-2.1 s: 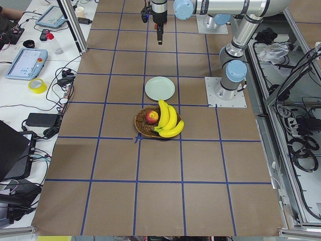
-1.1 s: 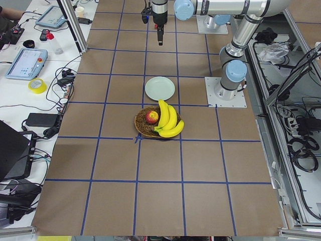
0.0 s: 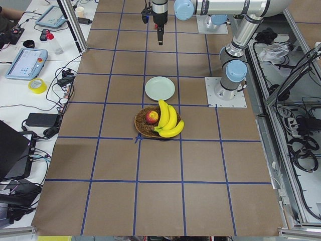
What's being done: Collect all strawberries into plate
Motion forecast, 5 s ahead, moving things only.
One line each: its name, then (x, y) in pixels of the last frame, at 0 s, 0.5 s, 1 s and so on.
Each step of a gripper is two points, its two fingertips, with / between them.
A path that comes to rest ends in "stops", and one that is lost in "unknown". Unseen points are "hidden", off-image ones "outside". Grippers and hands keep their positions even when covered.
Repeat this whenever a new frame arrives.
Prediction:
red strawberry: (156, 27) hidden hidden hidden hidden hidden hidden (154, 36) (153, 41) (153, 49) (153, 57)
robot's right gripper: outside (158, 6)/(158, 0) (158, 21)/(158, 14) (159, 28)/(159, 21) (158, 29)/(158, 23) (158, 30)/(158, 26) (157, 29)/(157, 26) (155, 32)/(155, 29) (154, 43)/(155, 41) (153, 57)/(154, 54) (153, 60)/(155, 55)

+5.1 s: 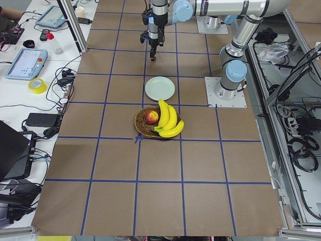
robot's right gripper: (153, 59)/(155, 54) (153, 43)/(154, 36) (157, 30)/(159, 23) (160, 24)/(161, 17) (164, 25)/(166, 19) (166, 25)/(167, 20) (167, 24)/(167, 21) (164, 26)/(165, 23) (164, 37)/(165, 35) (161, 49)/(163, 47) (159, 55)/(161, 51)

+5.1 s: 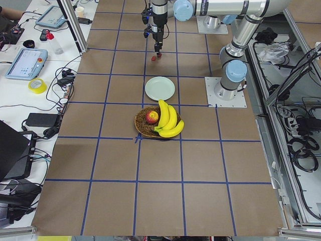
red strawberry: hidden hidden hidden hidden hidden hidden hidden hidden hidden (159, 49) (162, 60)
robot's right gripper: (159, 55)/(161, 50) (154, 43)/(156, 36) (152, 22)/(153, 16) (156, 13)/(155, 7) (158, 18)/(157, 12) (159, 19)/(158, 16) (160, 19)/(160, 17) (158, 22)/(158, 20) (157, 37)/(158, 34) (160, 52)/(161, 50) (163, 63)/(164, 61)

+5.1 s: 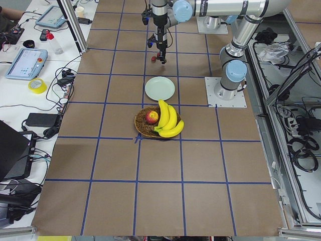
robot's left gripper: (161, 47)/(162, 37) (161, 46)/(162, 37) (161, 47)/(162, 37) (160, 47)/(161, 37) (162, 49)/(160, 39) (165, 52)/(161, 43) (168, 60)/(165, 51) (167, 65)/(164, 56) (165, 68)/(163, 59) (164, 69)/(163, 61) (164, 68)/(163, 64)
robot's right gripper: (163, 64)/(164, 62) (163, 64)/(164, 59) (160, 49)/(161, 42) (156, 17)/(157, 9) outside outside outside outside outside outside outside

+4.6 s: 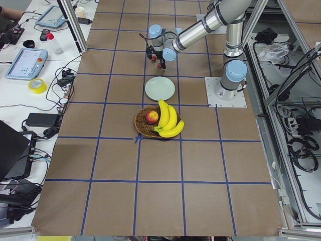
red strawberry: (160, 66) (158, 65) (156, 64) (155, 63) (155, 63) stops
robot's left gripper: (165, 69)/(163, 61) (164, 67)/(163, 64) (160, 64)/(160, 64) (161, 64)/(160, 62) (158, 65)/(157, 56) (154, 65)/(157, 56) (154, 68)/(159, 59) (152, 69)/(158, 60) (152, 68)/(158, 61) stops

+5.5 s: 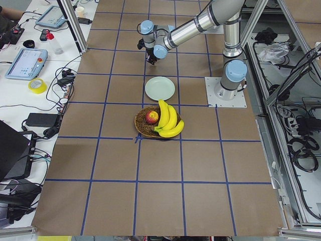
red strawberry: (152, 62) (151, 71) (149, 80) (149, 86) (151, 88) (153, 91) stops
robot's left gripper: (153, 65)/(156, 62) (153, 65)/(155, 62) (149, 79)/(151, 75) (155, 90)/(156, 86) (156, 88)/(158, 78) (154, 70)/(153, 60) (155, 61)/(149, 53) (156, 61)/(149, 54) (157, 62)/(151, 56) (155, 60)/(153, 58) (148, 59)/(147, 56)

